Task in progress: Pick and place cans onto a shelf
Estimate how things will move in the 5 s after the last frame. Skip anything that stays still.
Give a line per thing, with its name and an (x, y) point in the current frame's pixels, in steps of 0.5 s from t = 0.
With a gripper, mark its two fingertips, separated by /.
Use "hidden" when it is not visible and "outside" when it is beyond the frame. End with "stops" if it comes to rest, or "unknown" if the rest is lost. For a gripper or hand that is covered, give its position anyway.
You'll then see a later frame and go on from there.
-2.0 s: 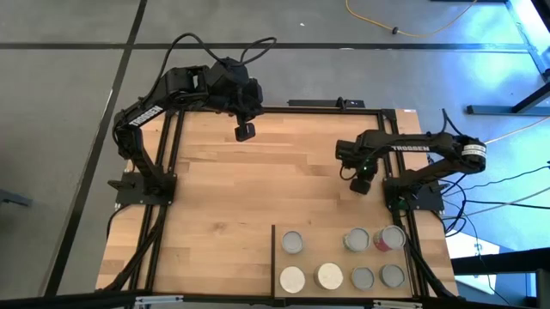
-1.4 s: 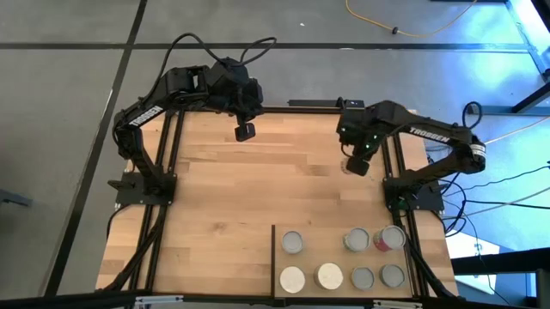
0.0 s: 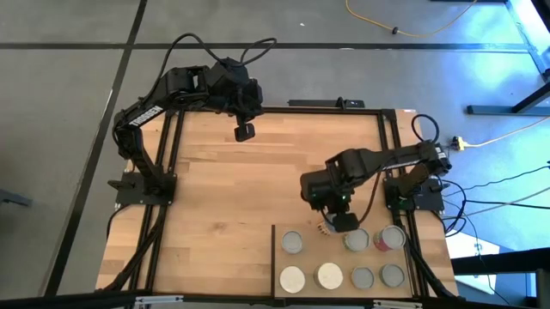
can with gray lid: (328, 224) (329, 232) (325, 235) stops
robot's left gripper: (262, 109)/(263, 113) (263, 109)/(263, 113) (263, 109)/(263, 113) (262, 109)/(263, 112) (262, 109)/(263, 112) (262, 109)/(263, 112) (263, 114)/(263, 118) (247, 124)/(247, 124) (197, 116)/(197, 116) (146, 122)/(146, 122) (139, 136)/(139, 136)
robot's right gripper: (333, 212)/(333, 212) (335, 221)/(335, 221) (327, 223)/(327, 223) (327, 230)/(327, 229) (327, 230)/(325, 228) (323, 231)/(321, 228) (323, 219)/(322, 218) (332, 172)/(332, 171) (364, 137)/(364, 137) (384, 130)/(384, 130) (374, 142)/(374, 142)

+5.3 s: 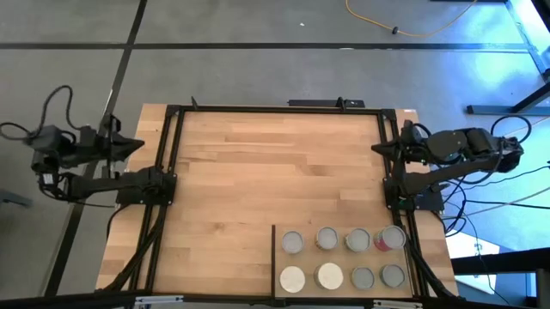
robot's left gripper: (144, 142)/(144, 142) (155, 147)/(155, 147) (172, 153)/(172, 153) (189, 155)/(189, 155) (205, 164)/(205, 164) (215, 170)/(215, 170) (218, 176)/(218, 176) stops
robot's right gripper: (371, 148)/(371, 148) (372, 152)/(372, 152) (370, 156)/(370, 156) (364, 157)/(364, 157) (351, 163)/(351, 163) (346, 166)/(346, 166) (343, 170)/(343, 170) stops

